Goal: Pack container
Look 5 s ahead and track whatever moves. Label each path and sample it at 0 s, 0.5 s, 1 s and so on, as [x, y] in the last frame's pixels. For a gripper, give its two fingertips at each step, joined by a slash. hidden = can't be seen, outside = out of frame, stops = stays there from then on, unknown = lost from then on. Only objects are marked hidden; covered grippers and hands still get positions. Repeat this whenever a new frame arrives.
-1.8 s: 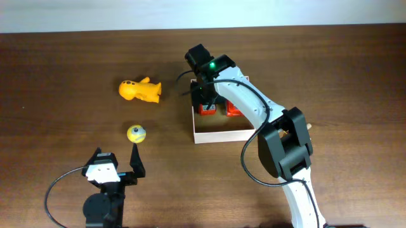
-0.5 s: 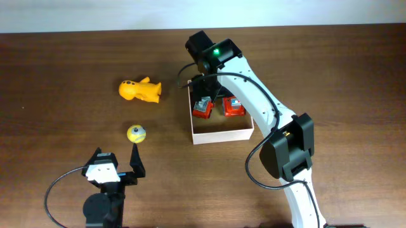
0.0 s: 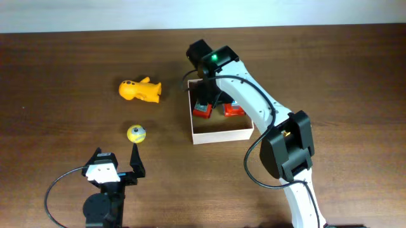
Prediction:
robot's right gripper: [208, 102]/[222, 101] [207, 102]/[221, 101] [204, 94]/[218, 93] [208, 92]/[222, 90] [214, 94]/[227, 93] [213, 92]/[224, 91] [212, 94]/[223, 93] [211, 95]/[221, 95] [210, 95]/[220, 94] [209, 94]/[220, 92] [207, 94]/[220, 92]

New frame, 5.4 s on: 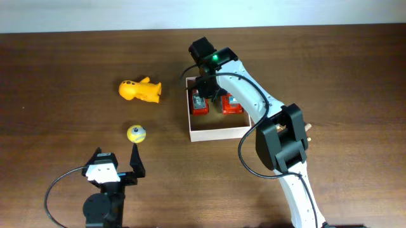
robot's right gripper: [209, 93]/[216, 92] [212, 95]/[218, 94] [227, 54]/[244, 52] [270, 56]/[289, 55] [293, 104]/[312, 108] [279, 123]/[293, 133] [286, 123]/[302, 132] [292, 127]/[307, 136] [288, 116]/[302, 125] [280, 120]/[298, 128] [280, 125]/[302, 129]

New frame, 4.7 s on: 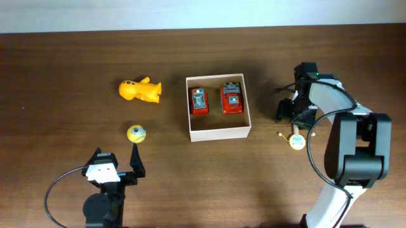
yellow rattle drum with wooden handle: [297, 138] [297, 138] [297, 138] [297, 138] [296, 137] [295, 137] [293, 134] [294, 119] [292, 93] [259, 85] [226, 101]
robot's right gripper: [279, 122]/[299, 128] [281, 127]/[301, 129] [285, 128]/[298, 129] [287, 128]/[296, 128] [289, 126]/[294, 127] [291, 126]/[293, 126] [290, 124]/[292, 124] [290, 110]/[292, 110] [296, 75]/[298, 75] [251, 69]/[253, 69] [212, 76]/[216, 75]

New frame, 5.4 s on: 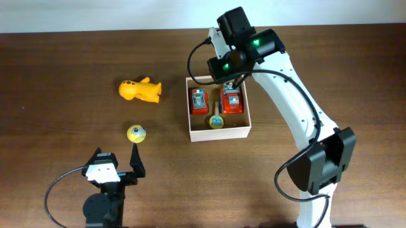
robot's right gripper: [213, 75]/[217, 73] [220, 93]/[225, 91] [211, 119]/[217, 117] [212, 128]/[218, 126] [216, 128]/[220, 127] [216, 120]/[219, 119] [214, 115]/[218, 113] [213, 110]/[217, 109] [214, 109]/[218, 108] [215, 102]/[219, 101] [217, 115]/[220, 114]

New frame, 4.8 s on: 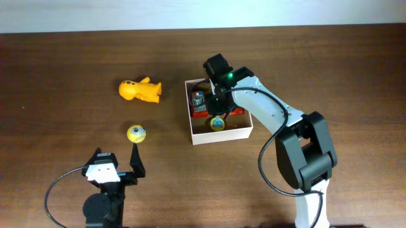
robot's right gripper: [216, 111]/[221, 110] [218, 121]/[221, 120] [217, 122]/[220, 121] [217, 118]/[219, 117] [217, 118]/[220, 118] [216, 112]/[218, 112] [215, 112]/[218, 111] [211, 105]/[217, 104] [208, 96]/[214, 95] [224, 52]/[232, 51] [311, 50]/[326, 53]

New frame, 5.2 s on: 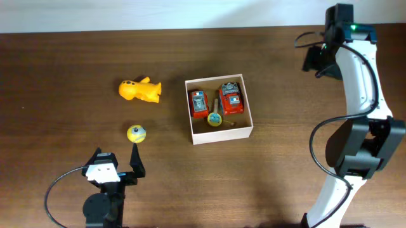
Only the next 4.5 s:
robot's left gripper: [100, 149]/[134, 145] [100, 149]/[134, 145] [108, 139]/[142, 140] [104, 98]/[139, 95] [135, 85]/[162, 82] [126, 90]/[152, 86] [139, 103]/[158, 99] [131, 100]/[148, 96] [130, 96]/[145, 93] [135, 99]/[141, 97]
robot's right gripper: [307, 69]/[331, 75] [302, 77]/[332, 84] stops

